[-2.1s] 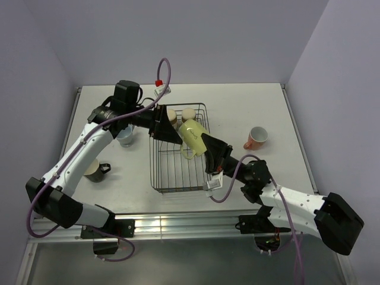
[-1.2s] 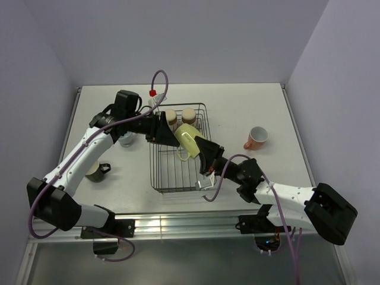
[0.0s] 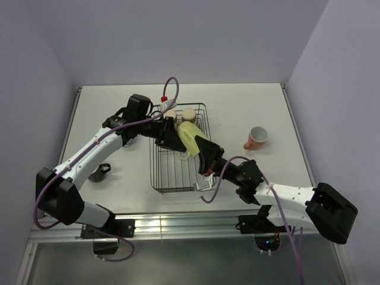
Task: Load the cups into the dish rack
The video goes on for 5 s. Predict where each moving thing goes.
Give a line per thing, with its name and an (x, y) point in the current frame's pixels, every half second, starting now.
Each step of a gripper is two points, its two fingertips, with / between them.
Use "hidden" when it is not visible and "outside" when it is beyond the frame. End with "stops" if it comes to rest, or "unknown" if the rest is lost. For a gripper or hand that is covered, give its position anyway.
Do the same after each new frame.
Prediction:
yellow-green mug: (191, 139) (185, 128) (182, 125) (183, 136) (188, 144) (194, 148) (196, 149) (197, 149) stops
robot's left gripper: (185, 150)/(186, 150) (181, 142)/(182, 142) (170, 126)/(171, 128) (169, 139)/(171, 142) (180, 142)/(180, 145) (186, 144)/(185, 148) (187, 144)/(186, 147) (189, 144)/(188, 147) (189, 145)/(188, 148) (190, 141)/(189, 149) (190, 138)/(188, 148)
robot's right gripper: (193, 138)/(194, 137) (195, 139)/(204, 135) (214, 131)/(228, 124) (236, 115)/(259, 103) (239, 122)/(262, 113) (243, 114)/(267, 107) (243, 114)/(267, 107) (243, 115)/(267, 108) (242, 116)/(266, 108) stops

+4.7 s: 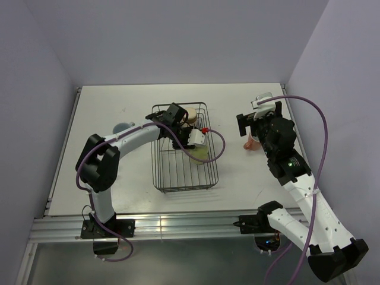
black mug: hidden (94, 169) (94, 169) (94, 169) (94, 169) (94, 169) (94, 169) (94, 169) (93, 162) (90, 129) (110, 121)
robot's left gripper: (191, 141)/(189, 149) (191, 128)/(190, 139) (112, 111)/(119, 117) (100, 123)/(108, 126) (82, 152)/(91, 154) (82, 160)/(90, 162) (75, 153)/(84, 157) (80, 163)/(88, 166) (87, 167)/(88, 167) (78, 125)/(80, 127) (99, 111)/(102, 113)
robot's right gripper: (241, 116)/(265, 108) (237, 118)/(260, 109) (225, 117)/(245, 107) (222, 120)/(241, 110) (222, 122)/(241, 112) (222, 124)/(241, 114) (222, 124)/(241, 114) (222, 124)/(241, 114) (221, 125)/(241, 115) (215, 121)/(233, 113) (180, 115)/(189, 107)

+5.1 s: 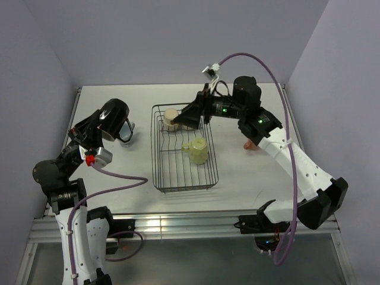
black mug: (114, 121) (115, 120) (116, 119) (116, 119) (117, 120) (122, 118) (153, 105) (162, 127) (169, 145) stops
robot's left gripper: (100, 110)/(102, 112) (100, 109)/(102, 111) (101, 109)/(103, 110) (102, 109)/(104, 110) (102, 110)/(105, 112) (92, 102)/(112, 118) (78, 93)/(102, 111) (84, 98)/(106, 103) (90, 103)/(111, 105) stops
robot's right gripper: (174, 120)/(181, 111) (139, 128)/(140, 122) (126, 133)/(126, 127) (122, 133)/(121, 132) (122, 134)/(121, 134) (130, 131)/(130, 131) (161, 117)/(162, 115) (176, 139)/(177, 137) (179, 150)/(180, 148) (177, 150)/(178, 147) (178, 153)/(179, 150)

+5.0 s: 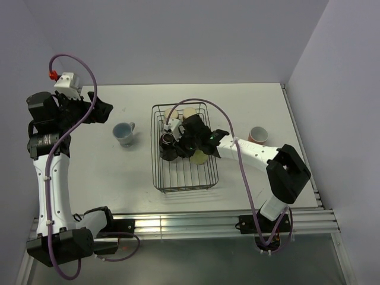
robot's left gripper: (91, 103)/(112, 106) (91, 104)/(112, 106) (91, 104)/(112, 107) (91, 104)/(112, 107) (91, 104)/(112, 107) (91, 104)/(112, 107) (93, 105)/(113, 108) (94, 106)/(115, 109) (102, 109)/(121, 112) (105, 110)/(124, 113) (106, 111)/(125, 114)
robot's right gripper: (178, 153)/(179, 150) (177, 155)/(178, 152) (177, 155)/(179, 153) (177, 155)/(179, 152) (176, 156)/(179, 150) (176, 155)/(179, 149) (175, 149)/(179, 142) (178, 130)/(190, 115) (243, 117)/(259, 109) (267, 133)/(279, 126) (263, 134)/(273, 130)

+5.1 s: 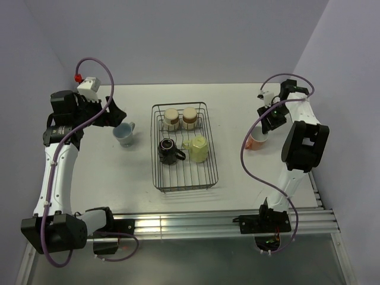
orange floral mug: (257, 138) (256, 135) (249, 101) (228, 92) (209, 107) (206, 117) (204, 123) (201, 127) (198, 129) (194, 128) (189, 124)
robot's left gripper: (107, 111)/(126, 114) (109, 113)/(128, 116) (121, 114)/(137, 118) (168, 116)/(172, 123) (189, 126)/(186, 131) (197, 137)/(195, 143) (189, 150)/(186, 160) (192, 142)/(191, 149) (198, 146)/(196, 152) (197, 149)/(196, 150) (190, 141)/(190, 142)
robot's right gripper: (263, 133)/(271, 130) (261, 134)/(262, 134) (261, 104)/(263, 104) (234, 79)/(236, 77) (217, 98)/(219, 95) (214, 108)/(216, 105) (214, 109)/(216, 106) (211, 114)/(213, 112) (206, 119)/(208, 117) (205, 118)/(207, 116) (203, 121)/(223, 102)

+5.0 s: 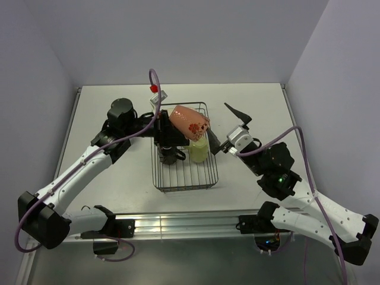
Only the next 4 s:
orange floral mug: (189, 124) (193, 151) (195, 159) (196, 161) (197, 165) (198, 168) stops
robot's left gripper: (189, 141)/(189, 142) (183, 158)/(185, 160) (183, 165)/(184, 168) (187, 167)/(188, 170) (186, 167)/(187, 170) (186, 169)/(187, 172) (188, 167)/(188, 170) (186, 167)/(185, 170) (190, 165)/(189, 168)
robot's right gripper: (204, 121)/(224, 102) (233, 110)/(257, 101) (229, 115)/(250, 107) stops

